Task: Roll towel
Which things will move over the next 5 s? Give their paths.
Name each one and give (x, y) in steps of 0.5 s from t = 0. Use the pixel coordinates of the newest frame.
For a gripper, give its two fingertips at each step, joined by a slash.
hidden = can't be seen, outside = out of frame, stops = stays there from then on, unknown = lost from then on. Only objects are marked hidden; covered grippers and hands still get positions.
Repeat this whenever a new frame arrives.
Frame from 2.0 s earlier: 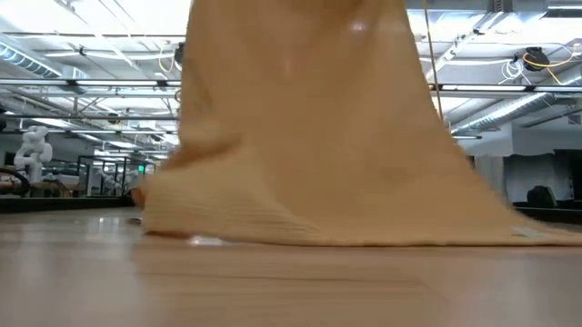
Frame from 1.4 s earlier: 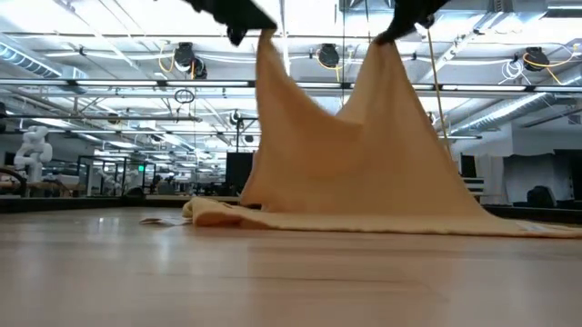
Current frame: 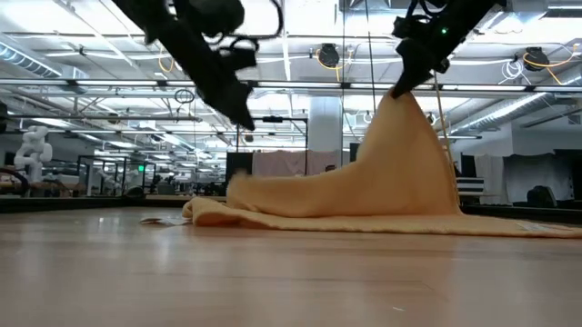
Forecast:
orange towel: (377, 189) (376, 188) (374, 187) (368, 185) (355, 183) (350, 185) (356, 188) stops
robot's left gripper: (244, 123)/(252, 128) (198, 174)/(208, 175) (172, 192)/(187, 193) (195, 210)/(202, 211) (196, 145)/(196, 145) (165, 139)/(169, 131) (142, 174)/(146, 168) (124, 220)/(126, 218) (99, 192)/(94, 185) (123, 201)/(116, 200) (141, 202)/(139, 202)

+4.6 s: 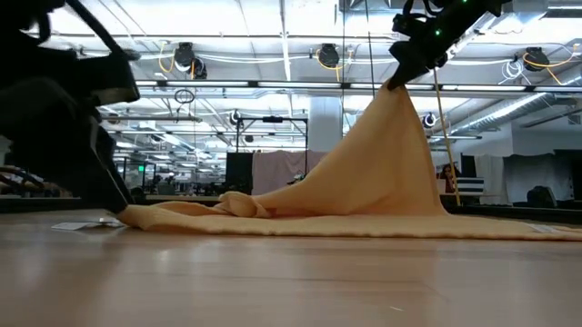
robot's left gripper: (129, 205)/(120, 208) (131, 200)/(130, 200) (104, 211)/(95, 209) (127, 215)/(122, 219) (117, 192)/(116, 192) (38, 175)/(34, 171) (47, 202)/(20, 190) (172, 122)/(177, 132) (218, 153)/(224, 152) (203, 188)/(227, 175) (214, 196)/(240, 180)

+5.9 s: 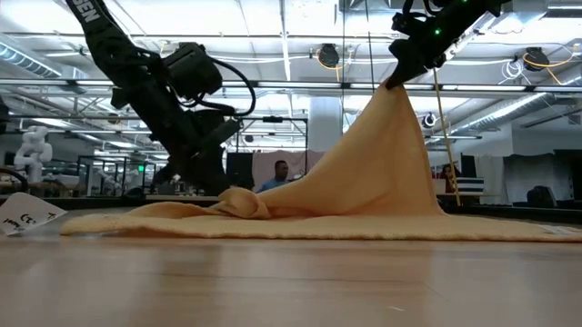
orange towel: (346, 192) (338, 187) (332, 184) (325, 181) (320, 179) (318, 185) (317, 188) (316, 189) (320, 185) (324, 183) (327, 184)
robot's left gripper: (226, 196)/(229, 195) (238, 138)/(238, 137) (228, 47)/(229, 46) (230, 40)/(230, 40) (222, 84)/(222, 84) (213, 109)/(213, 109) (217, 105)/(217, 104) (211, 104)/(211, 104) (209, 100)/(210, 100) (208, 93)/(208, 93) (203, 94)/(203, 93)
robot's right gripper: (386, 87)/(386, 87) (382, 82)/(382, 82) (372, 56)/(372, 56) (372, 58)/(372, 58) (385, 87)/(385, 87) (399, 106)/(399, 106) (419, 118)/(419, 118) (429, 118)/(429, 118) (451, 98)/(451, 98) (464, 107)/(464, 107) (473, 122)/(473, 122)

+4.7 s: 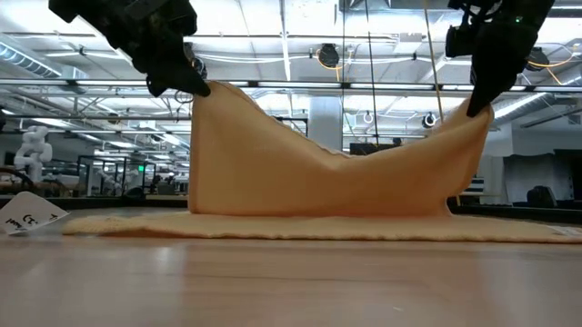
orange towel: (326, 183) (327, 184) (327, 185) (334, 183) (346, 179) (354, 176) (400, 200) (400, 200) (403, 201) (401, 200) (384, 190)
robot's left gripper: (207, 93)/(207, 92) (197, 102)/(197, 101) (199, 108)/(199, 108) (199, 109)/(199, 109) (199, 109)/(199, 109) (190, 102)/(190, 101) (189, 100)/(188, 96) (205, 154)/(210, 145) (204, 214)/(222, 201) (222, 202)/(224, 200) (236, 147)/(236, 147)
robot's right gripper: (469, 117)/(469, 117) (481, 132)/(481, 132) (479, 130)/(479, 130) (490, 90)/(490, 90) (507, 84)/(507, 84) (506, 79)/(506, 79) (494, 67)/(494, 67) (489, 65)/(489, 65) (488, 64)/(488, 64) (485, 64)/(485, 64) (460, 56)/(460, 56)

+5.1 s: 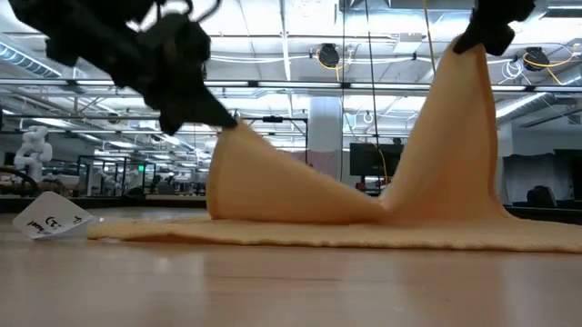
orange towel: (380, 188) (359, 170) (359, 171) (368, 180) (368, 169) (364, 166) (362, 163) (357, 158) (356, 160) (360, 168) (365, 179)
robot's left gripper: (234, 122)/(235, 122) (198, 26)/(198, 26) (174, 41)/(174, 40) (147, 102)/(147, 102) (170, 81)/(169, 81) (155, 110)/(155, 109) (182, 80)/(182, 79) (175, 62)/(175, 62) (153, 68)/(153, 68) (147, 98)/(147, 97) (127, 125)/(127, 125)
robot's right gripper: (454, 50)/(454, 50) (454, 30)/(454, 30) (467, 19)/(467, 19) (466, 25)/(466, 25) (476, 2)/(476, 2) outside outside outside outside (476, 5)/(476, 5) (469, 18)/(469, 18)

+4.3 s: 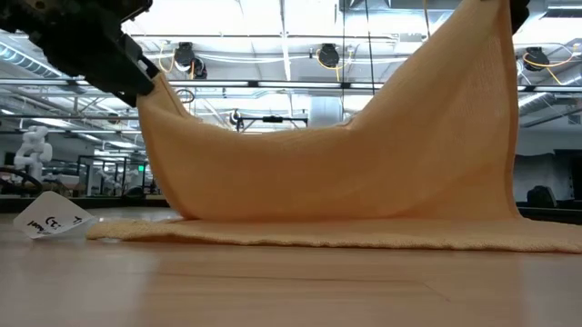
orange towel: (358, 163) (363, 175) (367, 183) (368, 187) (368, 188) (368, 188) (369, 189) (366, 174) (362, 163) (358, 154) (354, 154)
robot's left gripper: (150, 89)/(150, 89) (131, 107)/(130, 106) (133, 138)/(127, 134) (109, 142)/(93, 133) (138, 162)/(131, 156) (133, 139)/(118, 106) (148, 184)/(146, 162) (213, 101)/(214, 100) outside (219, 34)/(219, 34) (206, 31)/(205, 30)
robot's right gripper: outside (471, 14)/(471, 14) (469, 19)/(469, 19) (470, 18)/(470, 18) (472, 16)/(472, 16) (472, 16)/(472, 16) (470, 15)/(470, 15) (448, 29)/(448, 29) (444, 8)/(444, 8) (461, 1)/(461, 1) (467, 4)/(467, 4)

